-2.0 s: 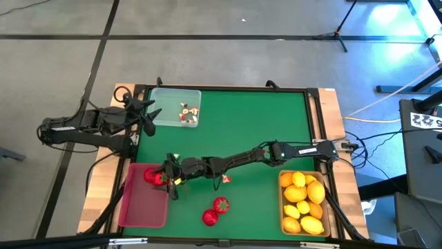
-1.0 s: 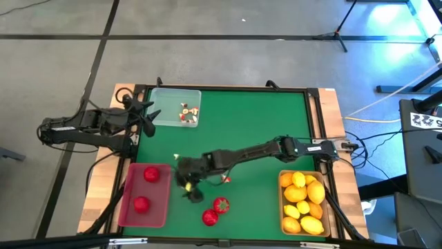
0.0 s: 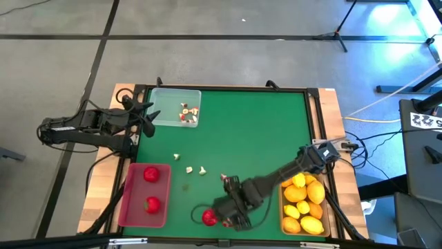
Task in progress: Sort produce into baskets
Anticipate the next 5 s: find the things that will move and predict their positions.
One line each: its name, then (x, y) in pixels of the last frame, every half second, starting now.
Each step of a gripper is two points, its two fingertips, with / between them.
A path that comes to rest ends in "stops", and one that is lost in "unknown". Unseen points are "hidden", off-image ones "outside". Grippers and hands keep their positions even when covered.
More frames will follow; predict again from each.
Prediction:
red tomato: (228, 220) hidden hidden hidden hidden hidden hidden (175, 175) (160, 167) (158, 175) (156, 168)
robot's right gripper: (233, 212)/(229, 193) (229, 232)/(226, 212) (234, 225)/(232, 206) (227, 227)/(225, 208) (226, 226)/(225, 208) (228, 223)/(227, 209) (215, 198)/(215, 183) (173, 184)/(173, 169) (157, 177)/(157, 162) (154, 183)/(153, 168) (152, 176)/(153, 162)

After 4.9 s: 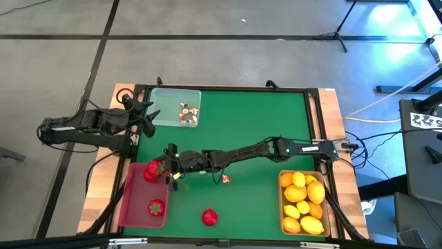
red tomato: (156, 168) (156, 166) (148, 174) (141, 183) stops
red tomato: (210, 217) (210, 217) (210, 217) (210, 217) (210, 217) (210, 217) (210, 218) (210, 218) (209, 219) hidden (172, 192)
red tomato: (151, 174) (151, 174) (154, 187) (143, 202) (137, 206) (141, 203) (142, 201) (144, 199) stops
robot's right gripper: (152, 177)/(153, 162) (152, 174)/(154, 159) (151, 184)/(151, 164) (153, 177)/(156, 160) (176, 190)/(175, 172) (208, 218)/(206, 198) (207, 229)/(206, 209) (213, 231)/(212, 212) (213, 230)/(213, 216) (207, 217)/(206, 204) (173, 199)/(171, 186)

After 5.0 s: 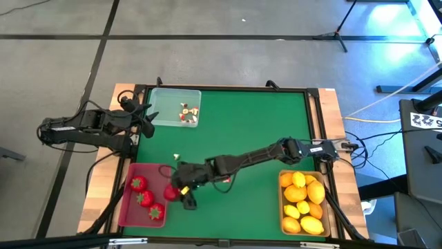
red tomato: (172, 192) (157, 175) (156, 171) (155, 169) (159, 173) (159, 175) (153, 175) stops
robot's right gripper: (173, 199)/(171, 186) (155, 182)/(154, 168) (155, 178)/(155, 163) (154, 178)/(154, 161) (154, 177)/(154, 158) (164, 171)/(164, 151) (171, 160)/(173, 143) (171, 158)/(174, 141) (172, 159)/(175, 143) stops

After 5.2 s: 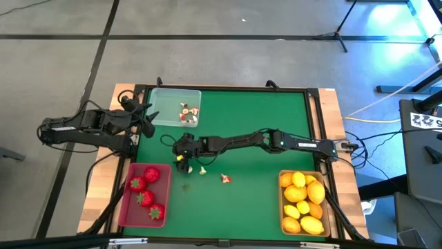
robot's right gripper: (173, 161)/(177, 145) (175, 159)/(178, 149) (176, 155)/(178, 149) (178, 151)/(178, 147) (180, 156)/(182, 143) (183, 157)/(186, 143) (194, 168)/(195, 153) (194, 168)/(194, 154) (195, 164)/(196, 159) (194, 157)/(194, 156) (180, 121)/(180, 119)

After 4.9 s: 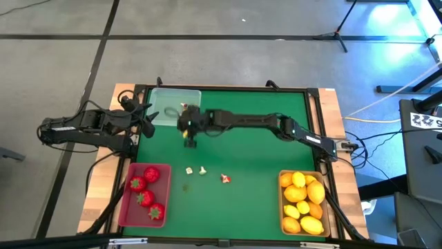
small white mushroom: (202, 171) (202, 171) (202, 171) hidden hidden hidden hidden hidden hidden (184, 98) hidden
robot's right gripper: (183, 130)/(183, 128) (182, 109)/(184, 104) (186, 131)/(188, 120) (204, 179)/(201, 168) (204, 177)/(202, 166) (203, 175)/(202, 165) (203, 173)/(202, 167) (200, 156)/(199, 151) (183, 119)/(184, 113) (183, 98)/(186, 94) (183, 101)/(188, 94)

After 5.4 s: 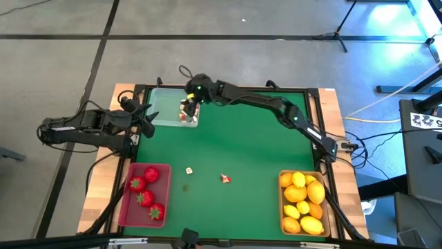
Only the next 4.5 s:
robot's right gripper: (181, 103)/(186, 94) (209, 102)/(211, 90) (247, 121)/(249, 108) (288, 118)/(295, 105) (257, 160)/(261, 147) (241, 175)/(243, 163) (231, 184)/(234, 172) (227, 188)/(229, 175) stops

